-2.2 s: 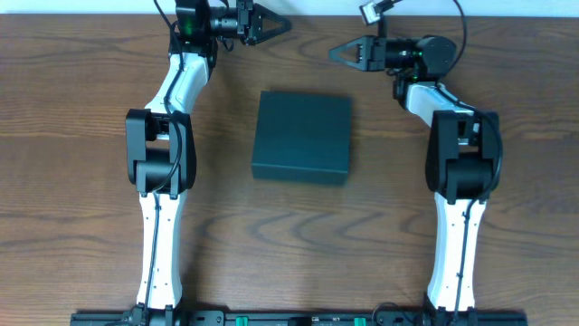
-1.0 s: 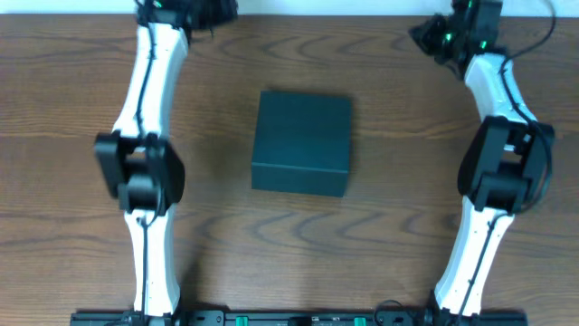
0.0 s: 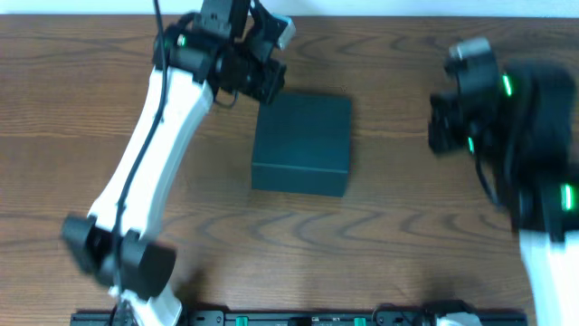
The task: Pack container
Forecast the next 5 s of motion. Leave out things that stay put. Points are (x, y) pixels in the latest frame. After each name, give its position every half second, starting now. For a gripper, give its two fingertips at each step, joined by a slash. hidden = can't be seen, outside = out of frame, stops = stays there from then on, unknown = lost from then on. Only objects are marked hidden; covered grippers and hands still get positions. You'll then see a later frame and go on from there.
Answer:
robot's left gripper: (281, 83)/(282, 83) (297, 124)/(298, 124) (298, 145)/(299, 145) (299, 148)/(299, 149) (299, 151)/(299, 151) (298, 152)/(299, 152) (298, 153)/(299, 153) (297, 148)/(297, 148) (253, 92)/(254, 93) (216, 95)/(260, 105) (213, 101)/(257, 108)
robot's right gripper: (427, 100)/(427, 100) (381, 180)/(381, 180) (337, 190)/(337, 190) (321, 193)/(321, 193) (315, 193)/(315, 193) (311, 193)/(311, 193) (310, 186)/(310, 186) (347, 181)/(347, 181) (390, 181)/(390, 181) (384, 156)/(437, 156) (386, 171)/(438, 170)

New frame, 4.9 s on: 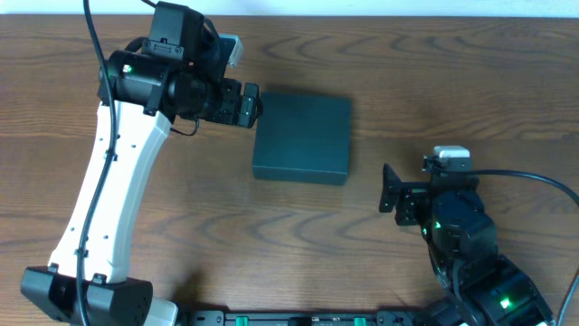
robot's left gripper: (215, 101)/(259, 108) (179, 92)/(228, 100) (127, 119)/(188, 130) (142, 190)/(196, 199) (154, 208)/(199, 206) stops
robot's right gripper: (385, 167)/(438, 166) (387, 180)/(440, 178) (387, 180)/(440, 179) (388, 180)/(441, 178) (388, 179)/(441, 178) (388, 180)/(441, 178) (388, 180)/(441, 178) (403, 178)/(457, 180) (465, 211)/(522, 228) (430, 212)/(478, 226) (418, 215)/(457, 233)

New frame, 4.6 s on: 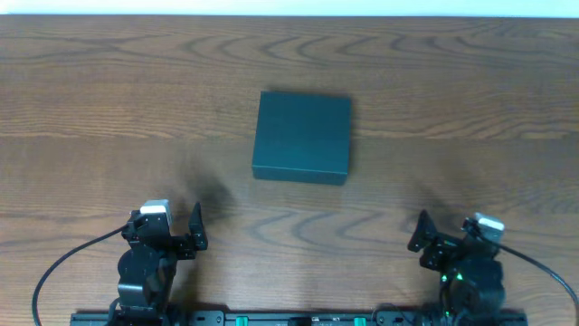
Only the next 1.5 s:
robot's right gripper: (424, 213)/(468, 227) (418, 215)/(457, 233) stops

